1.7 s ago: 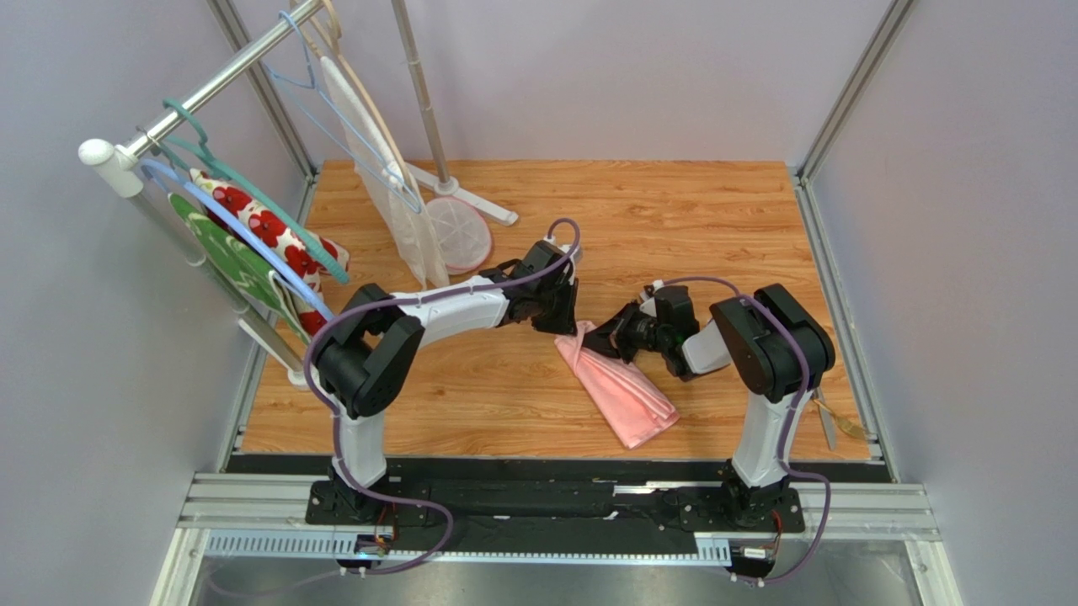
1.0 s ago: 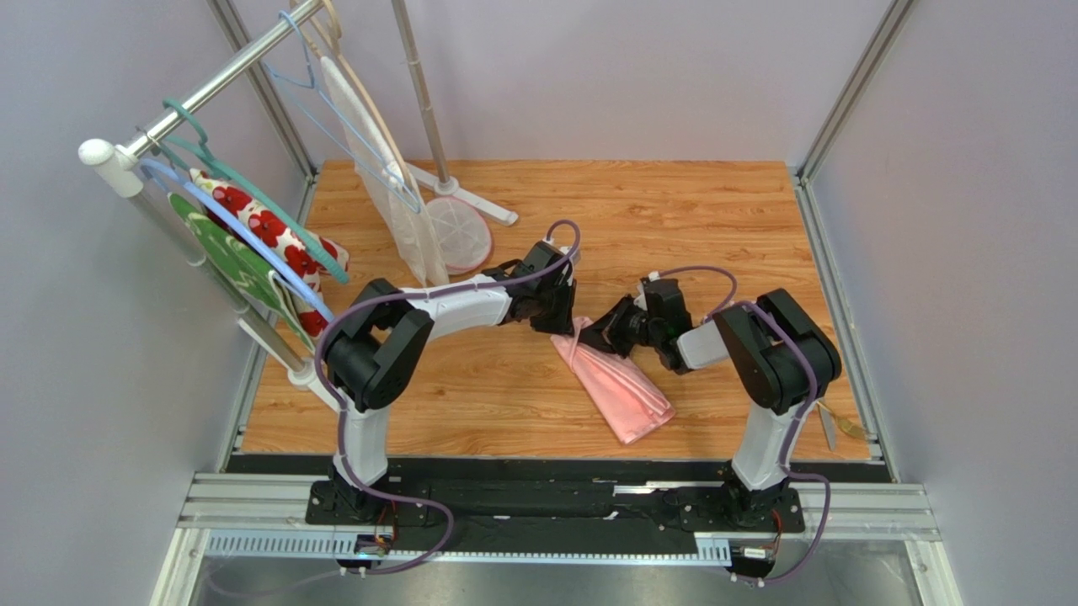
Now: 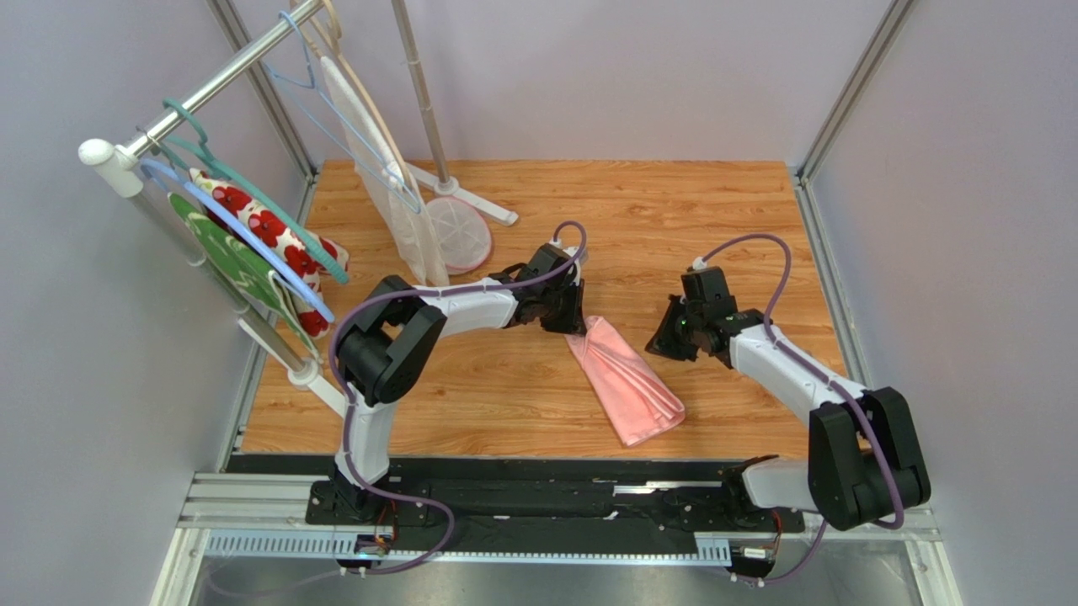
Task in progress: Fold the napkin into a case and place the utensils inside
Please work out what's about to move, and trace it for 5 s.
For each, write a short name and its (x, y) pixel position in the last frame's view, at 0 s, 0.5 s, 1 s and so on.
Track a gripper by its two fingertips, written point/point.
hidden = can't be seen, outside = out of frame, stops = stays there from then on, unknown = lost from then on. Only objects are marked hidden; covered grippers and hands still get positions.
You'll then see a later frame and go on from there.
robot's left gripper: (585, 333)/(585, 333) (586, 334)/(586, 334) (577, 336)/(580, 337) (578, 343)/(578, 343) (590, 407)/(590, 407) (597, 408)/(597, 408) (601, 408)/(601, 408) (600, 416)/(600, 416) stops
robot's right gripper: (648, 348)/(649, 348) (657, 382)/(657, 382) (654, 388)/(654, 388) (652, 387)/(652, 387) (652, 387)/(652, 387) (643, 393)/(643, 393) (628, 399)/(628, 399) (630, 401)/(630, 401) (632, 400)/(632, 400) (624, 411)/(624, 411) (630, 405)/(630, 405)

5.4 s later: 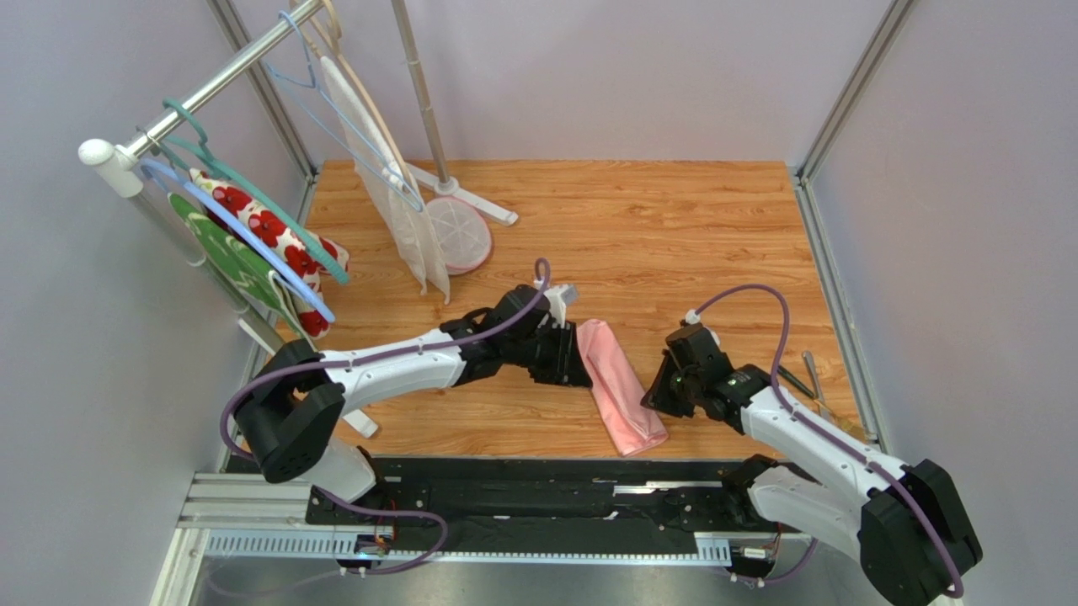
pink napkin: (620, 387) (622, 388) (622, 389) (620, 386) (617, 378) (603, 357) (601, 357) (601, 359) (599, 363) stops
robot's left gripper: (586, 384)/(591, 384) (607, 389)/(617, 388) (624, 427)/(650, 421) (634, 428)/(651, 422) (638, 403)/(638, 403) (622, 376)/(622, 376) (623, 372)/(623, 372) (623, 373)/(623, 373) (618, 389)/(618, 389) (616, 398)/(616, 398) (624, 404)/(624, 404)
robot's right gripper: (643, 403)/(644, 403) (654, 403)/(655, 404) (654, 404)/(655, 405) (657, 408)/(658, 408) (672, 410)/(672, 410) (649, 400)/(649, 400) (630, 400)/(630, 400) (625, 396)/(625, 396) (632, 391)/(632, 391) (640, 392)/(640, 392) (646, 396)/(648, 397)

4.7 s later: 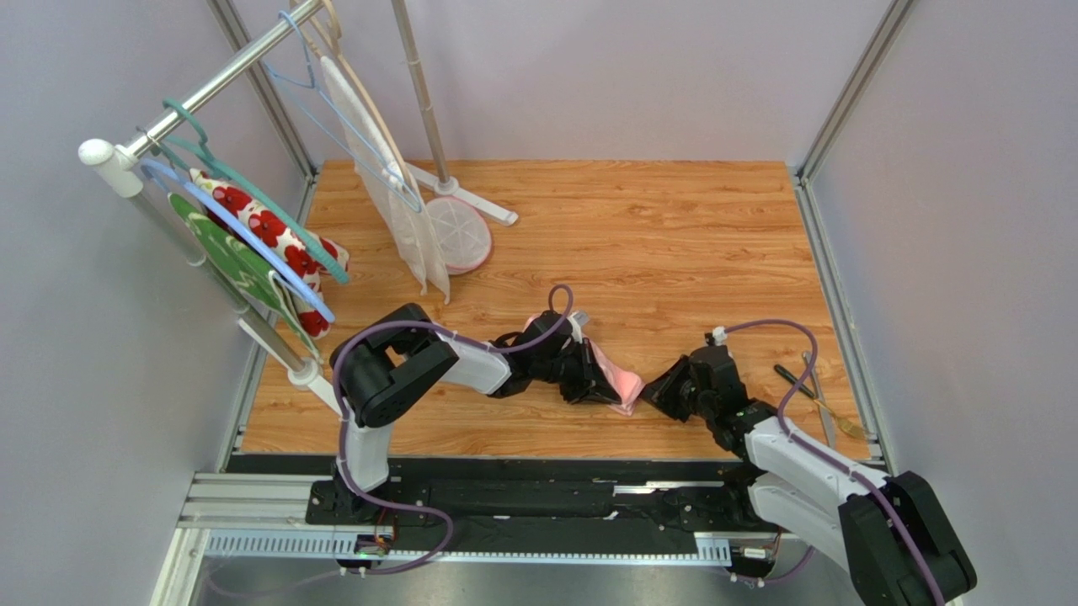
robot's left gripper: (621, 401)/(621, 401) (624, 405)/(624, 405) (624, 404)/(624, 404) (610, 404)/(616, 402) (581, 347)/(581, 347) (576, 356)/(576, 356) (565, 362)/(565, 362) (564, 361)/(564, 361) (564, 361)/(564, 361) (576, 336)/(576, 336) (560, 349)/(560, 349)
robot's right gripper: (639, 391)/(639, 391) (651, 391)/(653, 393) (625, 401)/(626, 402) (622, 408)/(623, 408) (623, 408)/(623, 408) (625, 406)/(625, 406) (630, 403)/(632, 404) (613, 386)/(617, 387) (634, 402)/(636, 402) (602, 384)/(603, 384) (616, 395)/(617, 396)

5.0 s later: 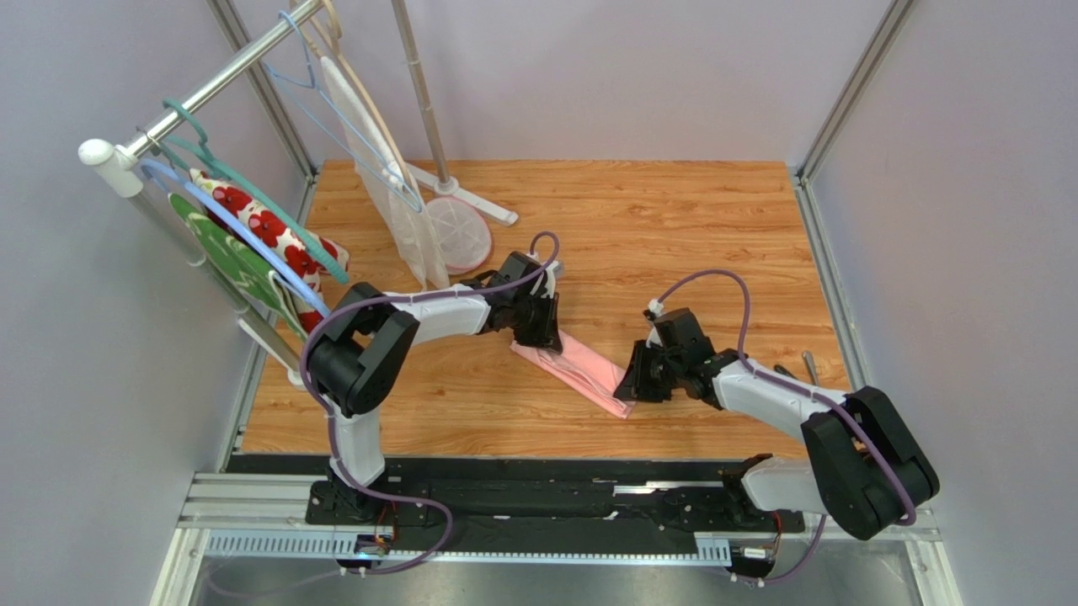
pink napkin: (576, 369) (588, 372) (583, 367) (583, 367) (583, 366) (585, 368) (609, 373) (646, 363) (634, 341) (625, 328) (630, 344)
robot's left gripper: (559, 349)/(559, 349) (570, 347)/(582, 361) (581, 369)/(583, 389) (594, 388)/(591, 408) (602, 389)/(602, 390) (606, 391)/(606, 391) (616, 380)/(616, 380) (645, 360)/(645, 360) (647, 336)/(647, 336) (639, 305)/(639, 305) (653, 318)/(653, 318)
robot's right gripper: (616, 395)/(617, 395) (629, 366)/(638, 368) (670, 337)/(704, 355) (670, 342)/(702, 359) (671, 341)/(703, 358) (676, 340)/(707, 359) (682, 340)/(712, 360) (701, 329)/(733, 353) (719, 324)/(753, 349) (692, 334)/(725, 358) (680, 335)/(714, 363)

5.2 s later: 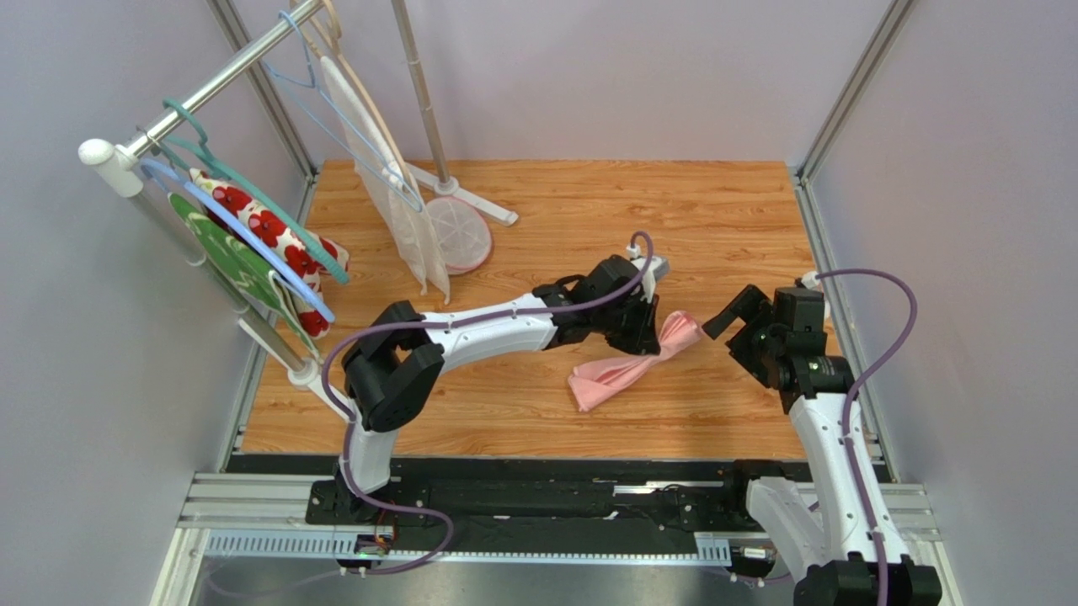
pink napkin: (633, 360) (590, 395) (575, 392) (571, 389) (572, 389) (573, 388) (573, 387) (573, 388) (573, 389) (571, 388) (559, 380)
robot's left gripper: (657, 349)/(657, 349) (613, 399)/(613, 399) (585, 374)/(612, 405) (543, 372)/(543, 372) (539, 389)/(539, 389) (542, 371)/(542, 371) (470, 309)/(475, 309) (463, 336)/(467, 336) stops
robot's right gripper: (706, 327)/(741, 359) (697, 328)/(732, 356) (641, 339)/(674, 356) (605, 351)/(615, 353) (612, 382)/(613, 382) (610, 383)/(615, 384) (558, 391)/(585, 363) (567, 414)/(573, 380) (564, 414)/(566, 385) (562, 406)/(563, 391) (553, 387)/(553, 386)

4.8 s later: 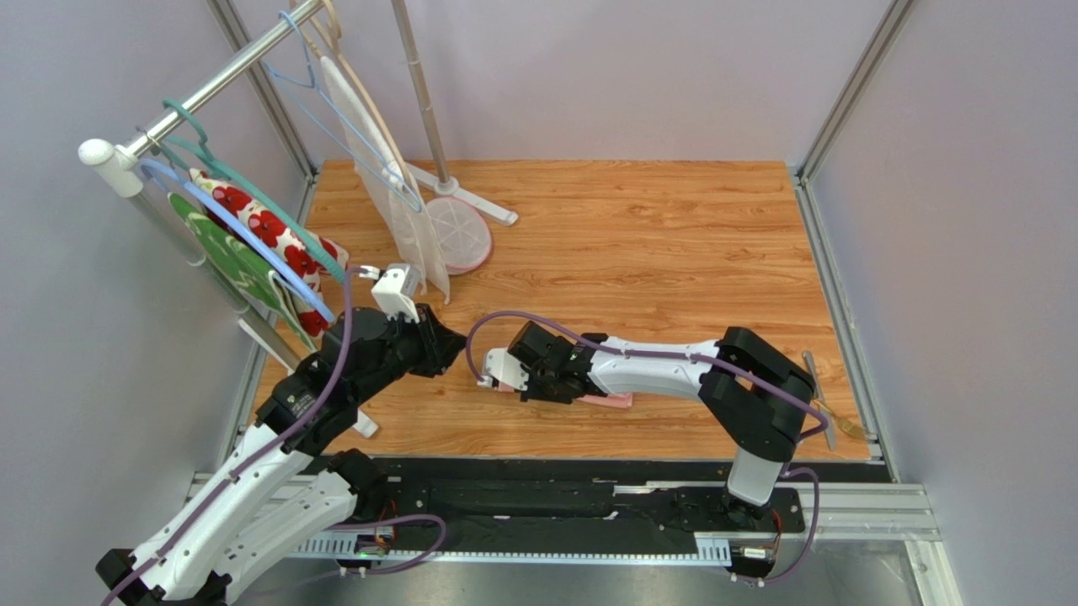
pink napkin: (564, 384) (551, 374) (541, 326) (551, 315) (574, 307) (574, 306) (577, 309) (574, 311) (574, 310) (574, 310) (600, 293)
robot's left gripper: (463, 338)/(466, 338) (464, 338)/(467, 338) (468, 334)/(471, 334) (488, 331)/(491, 331) (534, 323)/(535, 323) (581, 318)/(581, 318) (585, 347)/(585, 347) (582, 339)/(585, 339) (555, 357)/(555, 357) (537, 361)/(537, 361) (605, 350)/(605, 350)
robot's right gripper: (555, 388)/(555, 387) (539, 371)/(539, 371) (529, 310)/(530, 310) (549, 293)/(550, 293) (586, 287)/(601, 295) (588, 266)/(594, 268) (570, 278)/(571, 279) (573, 261)/(583, 265) (623, 284)/(632, 287) (656, 341)/(662, 343) (681, 324)/(696, 329)

